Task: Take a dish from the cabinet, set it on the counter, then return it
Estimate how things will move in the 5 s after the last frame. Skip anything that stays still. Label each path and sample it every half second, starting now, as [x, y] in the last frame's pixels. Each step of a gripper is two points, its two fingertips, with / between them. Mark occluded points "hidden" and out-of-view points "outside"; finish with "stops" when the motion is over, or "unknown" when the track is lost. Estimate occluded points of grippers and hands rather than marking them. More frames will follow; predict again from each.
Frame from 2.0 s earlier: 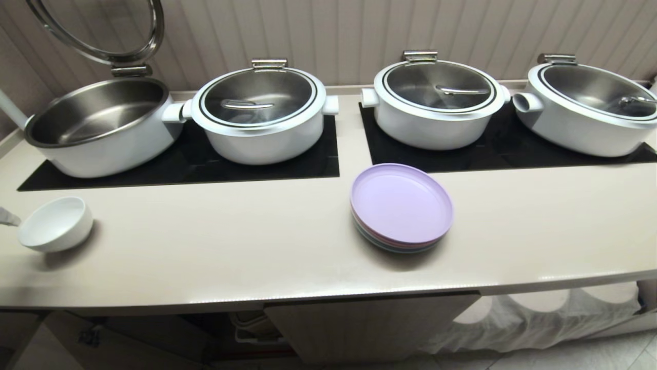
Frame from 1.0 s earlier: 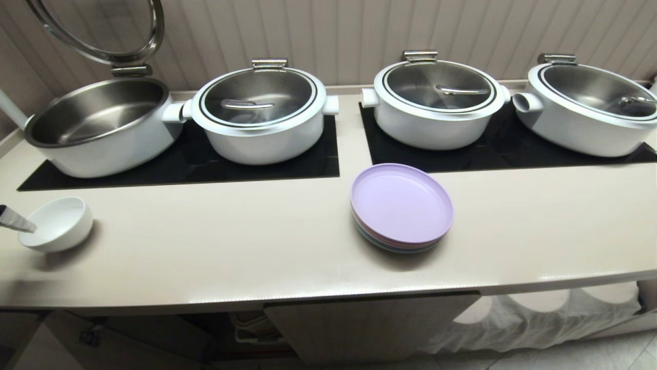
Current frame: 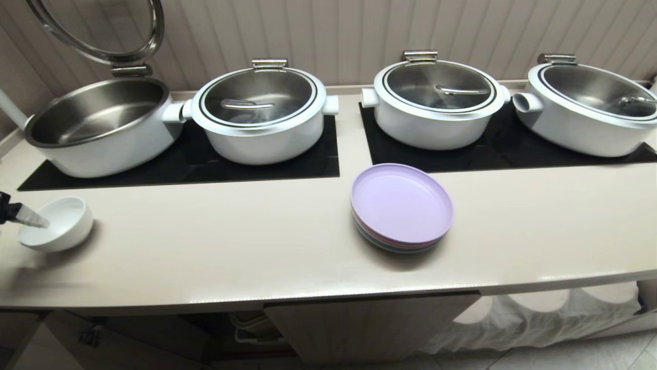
white bowl: [56, 224] [56, 224] [56, 224] [56, 224] [56, 224] [56, 224] [56, 224] [57, 225] [58, 227] [62, 230] [71, 235]
robot's left gripper: outside/[31, 228] outside/[39, 232] outside/[43, 234] outside/[46, 238] outside/[46, 239] outside/[48, 238] [0, 251]/[50, 239] [21, 246]/[29, 244] [21, 244]/[27, 243] [22, 244]/[27, 243] [39, 252]/[44, 250]

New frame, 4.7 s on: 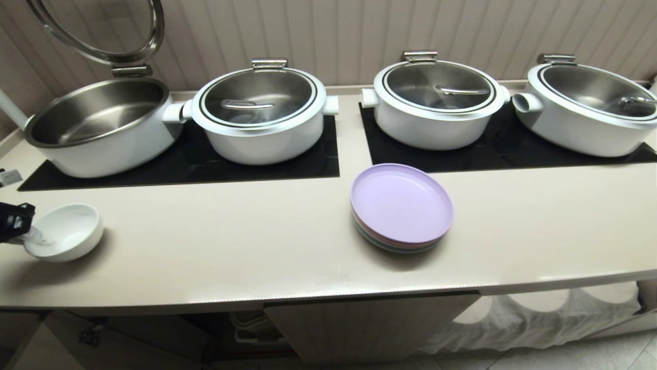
white bowl: [64, 232] [77, 237] [91, 242] [94, 256] [92, 273] [92, 294] [94, 311] [97, 324] [101, 340] [107, 361] hidden
robot's left gripper: [27, 248]/[33, 246] [48, 254]/[53, 252] [62, 257]/[68, 255] [65, 272]/[70, 270] [64, 289]/[69, 287] [62, 307]/[68, 305] [65, 324]/[70, 323] [67, 332]/[73, 331] [73, 348]/[79, 346] outside outside

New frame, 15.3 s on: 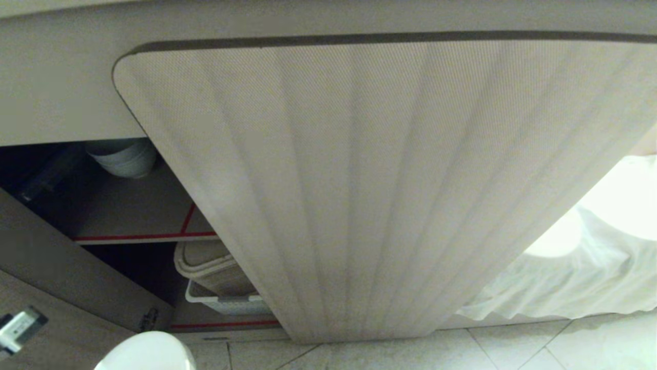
white bowl: [145, 368] [137, 353] [146, 323] [155, 300] [152, 293] [152, 280] [155, 271] [159, 263] [163, 253] [165, 241] [166, 233]
robot's left gripper: outside outside [116, 352]/[121, 346] [132, 334]/[136, 328] [129, 328]/[133, 321] [128, 314]/[132, 308] [135, 304]/[139, 298] [136, 298]/[139, 292] [145, 283]/[148, 277] [147, 269]/[150, 264] [146, 261]/[149, 256]

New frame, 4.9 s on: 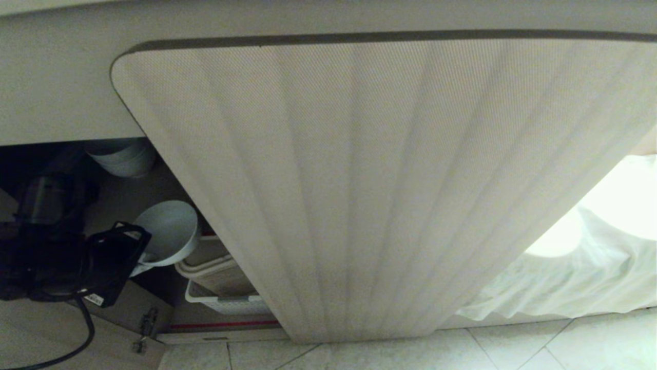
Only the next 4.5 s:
white bowl: [165, 234] [167, 229] [166, 223] [165, 218] [164, 213] [164, 209] stops
robot's left gripper: [146, 263]/[149, 258] [150, 257]/[153, 252] [155, 253]/[158, 248] [151, 247]/[154, 242] [146, 240]/[148, 235] [148, 236]/[150, 231] [147, 234]/[149, 229] [146, 229]/[149, 225] [147, 230]/[149, 225] [139, 240]/[154, 211]

